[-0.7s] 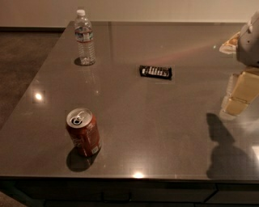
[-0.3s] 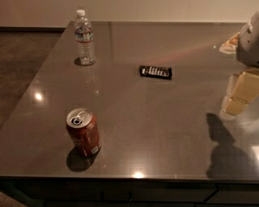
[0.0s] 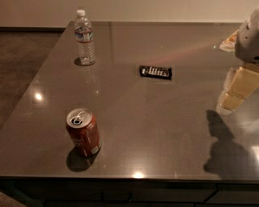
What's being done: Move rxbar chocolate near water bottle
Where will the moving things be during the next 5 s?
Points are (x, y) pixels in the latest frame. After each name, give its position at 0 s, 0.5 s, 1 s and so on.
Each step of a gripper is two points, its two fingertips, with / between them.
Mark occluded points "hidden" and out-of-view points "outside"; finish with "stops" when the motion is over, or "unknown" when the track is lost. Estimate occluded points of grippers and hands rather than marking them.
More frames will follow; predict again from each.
black rxbar chocolate bar: (156, 72) (156, 72) (156, 72) (156, 72) (156, 72) (156, 72) (156, 72) (156, 72) (154, 72) (152, 71) (148, 79)
robot gripper: (223, 111)/(222, 47) (207, 96)/(212, 42) (188, 84)/(197, 41) (176, 81)/(186, 44) (168, 81)/(178, 48) (162, 83)/(172, 52) (158, 83)/(168, 55) (156, 81)/(162, 63) (155, 78)/(158, 69) (154, 73)/(155, 69) (149, 62)/(149, 60)

